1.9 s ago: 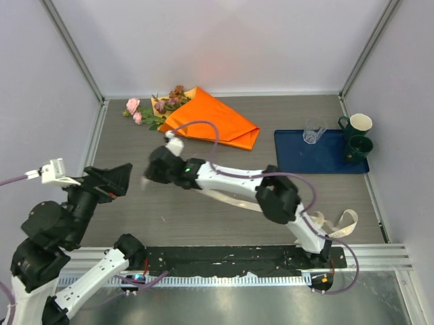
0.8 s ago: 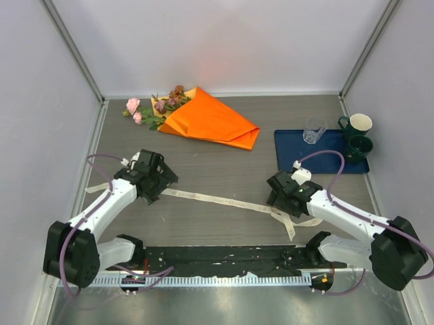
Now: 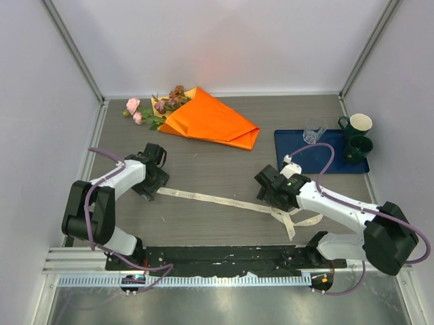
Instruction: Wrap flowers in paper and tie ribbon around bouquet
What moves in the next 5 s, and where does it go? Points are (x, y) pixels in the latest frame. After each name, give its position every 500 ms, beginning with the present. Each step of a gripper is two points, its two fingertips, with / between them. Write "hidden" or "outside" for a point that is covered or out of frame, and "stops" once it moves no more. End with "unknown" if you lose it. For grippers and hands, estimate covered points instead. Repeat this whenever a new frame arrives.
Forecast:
cream ribbon: (220, 200) (233, 202) (230, 201) (226, 200) (224, 199) (223, 194) (222, 192) (222, 192) (222, 192) (222, 192) (217, 187)
robot's left gripper: (152, 198)/(163, 184) (142, 187)/(142, 187) (126, 193)/(126, 193) (143, 195)/(154, 174) (172, 205)/(181, 189) (152, 189)/(152, 189) (132, 201)/(134, 194) (164, 176)/(173, 160) (185, 194)/(187, 191) (164, 208)/(171, 202) (161, 190)/(167, 185)
robot's right gripper: (264, 197)/(278, 204) (291, 193)/(291, 193) (340, 189)/(340, 189) (355, 175)/(368, 195) (314, 168)/(333, 183) (297, 189)/(305, 196) (291, 189)/(303, 196) (273, 139)/(290, 147) (237, 194)/(250, 195) (255, 200)/(270, 201) (257, 183)/(272, 184)

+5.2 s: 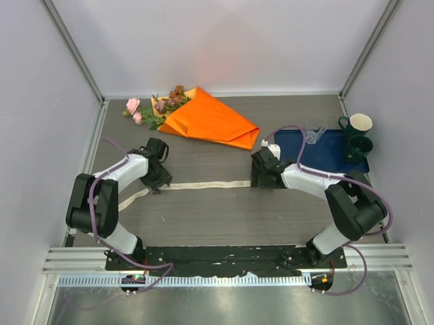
orange paper-wrapped bouquet: (198, 118) (198, 118) (198, 118) (196, 114) (193, 115) (195, 124) (202, 139) (207, 150) (207, 161) (206, 172) (204, 174)
robot's left gripper: (159, 191)/(167, 184) (186, 159)/(193, 141) (201, 143)/(203, 125) (202, 129)/(201, 116) (200, 124)/(200, 123) (195, 138)/(195, 138) (191, 155)/(191, 155) (194, 157)/(194, 157) (192, 168)/(192, 168) (187, 178)/(187, 178) (183, 184)/(186, 180)
robot's right gripper: (256, 184)/(273, 185) (258, 164)/(279, 167) (260, 164)/(281, 167) (261, 163)/(281, 167) (260, 165)/(280, 169) (260, 171)/(280, 175) (259, 181)/(272, 184) (255, 186)/(261, 190) (253, 179)/(259, 182) stops

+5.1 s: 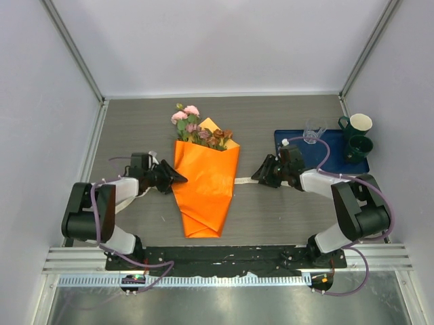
cream ribbon: (216, 183) (216, 183) (216, 183) (216, 183) (214, 183) (211, 183) (208, 183) (201, 183) (186, 182) (175, 183) (174, 185)
robot's left gripper: (181, 186)/(186, 179) (156, 195)/(169, 179) (124, 212)/(131, 189) (111, 214)/(119, 191) (113, 219)/(121, 197) (123, 220)/(130, 198) (129, 208)/(131, 195) (132, 193)/(132, 193) (139, 193)/(139, 193) (146, 202)/(146, 202) (155, 197)/(155, 197)
robot's right gripper: (253, 178)/(260, 182) (258, 183)/(274, 190) (306, 179)/(320, 196) (310, 176)/(319, 188) (308, 175)/(308, 175) (297, 171)/(297, 171) (293, 172)/(293, 172) (284, 166)/(284, 166) (208, 155)/(208, 155) (161, 173)/(161, 173) (151, 176)/(157, 174)

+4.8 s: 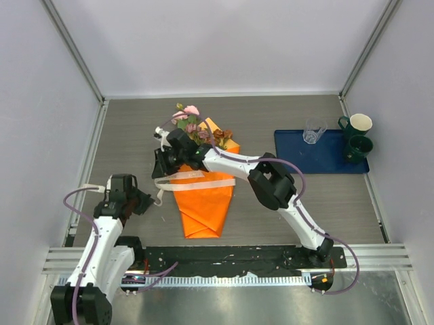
cream ribbon: (174, 186) (174, 185) (179, 183) (185, 180) (186, 183) (186, 183) (186, 183) (186, 183) (189, 183) (192, 182) (193, 183)
robot's left gripper: (152, 200)/(152, 200) (162, 191)/(162, 191) (189, 172)/(189, 172) (206, 170)/(206, 170) (190, 178)/(206, 171) (126, 200)/(130, 176) (146, 197)/(148, 180) (139, 191)/(139, 191) (171, 149)/(171, 149) (213, 161)/(213, 161) (214, 169)/(214, 169)
robot's right gripper: (153, 177)/(156, 176) (177, 174)/(186, 172) (218, 183)/(228, 178) (219, 183)/(229, 174) (220, 187)/(229, 178) (219, 182)/(228, 174) (221, 184)/(230, 177) (221, 183)/(230, 175) (222, 183)/(231, 175) (220, 186)/(229, 176) (221, 187)/(228, 179)

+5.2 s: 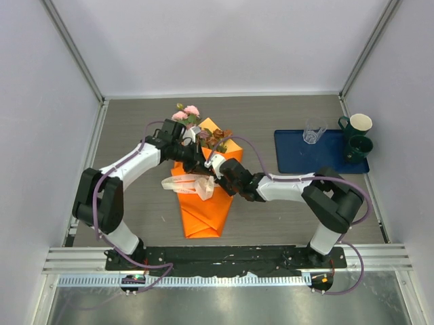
robot's left gripper: (214, 174)/(214, 174) (217, 173)/(217, 173) (207, 178)/(215, 175) (208, 166)/(215, 163) (217, 170)/(220, 169) (220, 184)/(221, 183) (218, 187)/(222, 186) (217, 186)/(224, 183) (216, 186)/(224, 183) (216, 186)/(224, 184) (219, 187)/(219, 187)

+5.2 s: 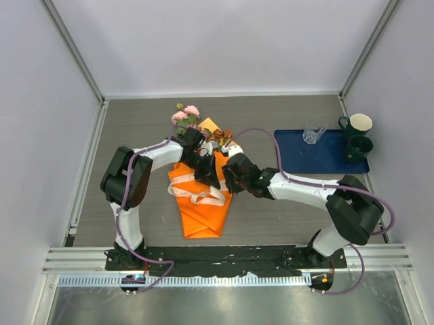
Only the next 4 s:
robot's left gripper: (220, 188)/(220, 188) (222, 188)/(222, 188) (221, 188)/(221, 188) (221, 188)/(221, 188) (219, 187)/(220, 186) (186, 167)/(199, 163) (168, 190)/(180, 188) (166, 177)/(166, 177) (144, 173)/(144, 173)
robot's right gripper: (227, 185)/(233, 183) (226, 197)/(232, 195) (222, 195)/(230, 188) (224, 194)/(231, 186) (224, 188)/(224, 188) (224, 200)/(224, 200) (224, 201)/(224, 201) (214, 183)/(214, 183) (240, 185)/(240, 185)

